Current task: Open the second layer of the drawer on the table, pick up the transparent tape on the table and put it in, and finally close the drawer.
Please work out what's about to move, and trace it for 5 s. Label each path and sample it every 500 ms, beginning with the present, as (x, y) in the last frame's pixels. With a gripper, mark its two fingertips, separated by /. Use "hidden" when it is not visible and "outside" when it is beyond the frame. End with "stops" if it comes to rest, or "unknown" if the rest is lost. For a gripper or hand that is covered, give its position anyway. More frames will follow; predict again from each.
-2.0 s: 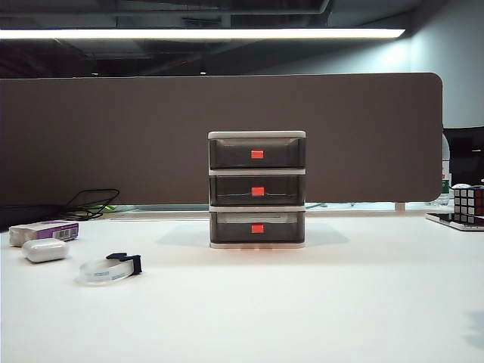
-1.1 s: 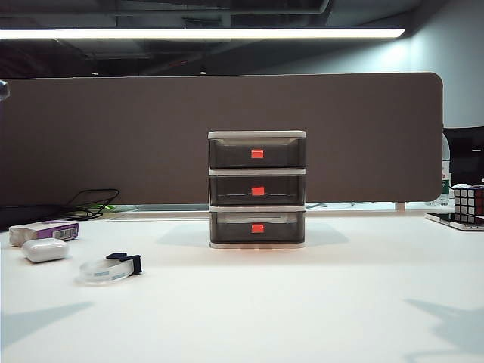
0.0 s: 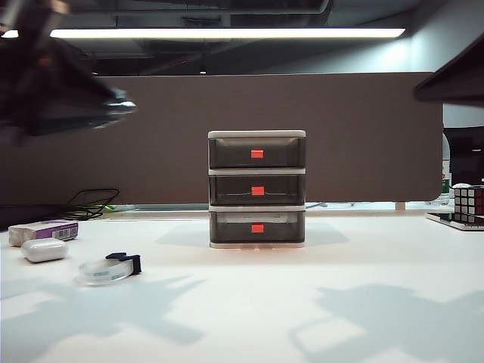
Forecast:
robot's left gripper: (119, 114)/(129, 105) (204, 123)/(216, 106) (240, 150)/(259, 141) (236, 168)/(256, 162) (234, 202)/(273, 195) (231, 187)/(267, 179) (246, 192)/(282, 185) (238, 194)/(273, 186) (234, 195)/(269, 188) (246, 196)/(269, 191) (253, 196)/(276, 191)
robot's right gripper: (420, 85)/(420, 85) (328, 101)/(328, 101) (311, 106)/(311, 106) (335, 121)/(335, 121) (308, 109)/(308, 109) (294, 126)/(294, 126) stops

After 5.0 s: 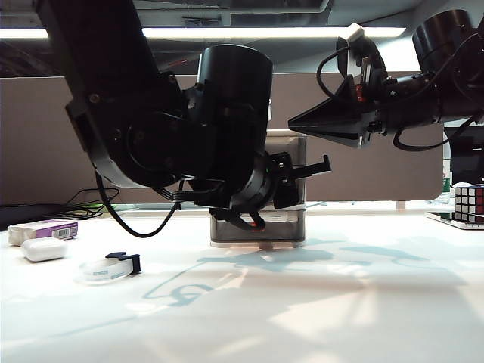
translucent middle drawer with red handle: (257, 191) (259, 190) (260, 190) (261, 190) (263, 190) (269, 190) (268, 191) (264, 192) stops
small three-drawer plastic cabinet: (257, 189) (259, 188) (260, 188) (261, 188) (263, 188) (268, 189) (266, 189) (261, 189) stops
robot's left gripper: (253, 196)/(276, 191) (251, 194)/(274, 190) (257, 192)/(268, 190) (261, 191)/(265, 190) (263, 190)/(267, 190) (268, 190)/(272, 189) (271, 193)/(276, 192) (261, 188)/(266, 187) (258, 199)/(274, 197) (227, 206)/(270, 204) (61, 177)/(102, 181)
robot's right gripper: (291, 125)/(291, 125) (290, 125)/(290, 125) (290, 126)/(290, 126) (291, 130)/(291, 130) (288, 135)/(288, 135) (283, 146)/(283, 146) (284, 148)/(284, 148) (277, 149)/(277, 149) (272, 149)/(272, 149) (270, 147)/(270, 147) (268, 110)/(268, 110)

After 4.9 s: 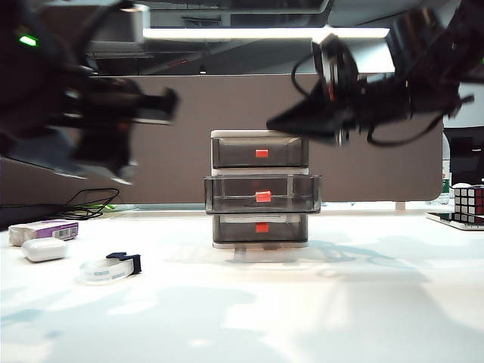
transparent tape roll with dark cutter: (110, 269) (110, 269) (110, 269) (110, 269) (107, 268) (100, 266) (175, 125) (245, 154) (246, 199) stops
robot's left gripper: (81, 170)/(126, 174) (46, 232)/(91, 228) (64, 279)/(119, 280) (100, 274)/(142, 279) (109, 274)/(135, 278) (103, 272)/(129, 275) (172, 105)/(196, 98) (249, 152)/(272, 147) (244, 159)/(283, 153) (244, 153)/(248, 152) (252, 186)/(255, 186)
robot's right gripper: (268, 124)/(268, 124) (272, 90)/(272, 90) (271, 96)/(271, 96) (272, 104)/(272, 104) (273, 105)/(273, 105) (273, 106)/(273, 106) (274, 107)/(274, 107) (272, 107)/(272, 107) (270, 107)/(270, 107) (267, 82)/(267, 82) (266, 116)/(266, 116)

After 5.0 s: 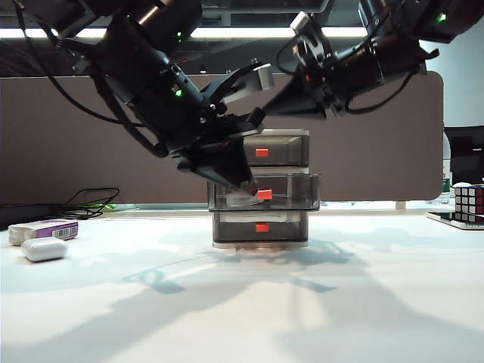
robot's left gripper: (252, 190)/(255, 191) (253, 186)/(256, 186) (247, 186)/(250, 186) (240, 180)/(243, 181) (160, 76)/(164, 76) (37, 64)/(41, 63) (21, 107)/(25, 106) (17, 134)/(21, 133) outside outside outside
robot's right gripper: (265, 111)/(265, 111) (270, 129)/(270, 129) (271, 131)/(271, 131) (271, 130)/(271, 130) (302, 62)/(302, 62) (380, 66)/(380, 66) (430, 141)/(430, 141) (453, 176)/(453, 176) outside outside outside

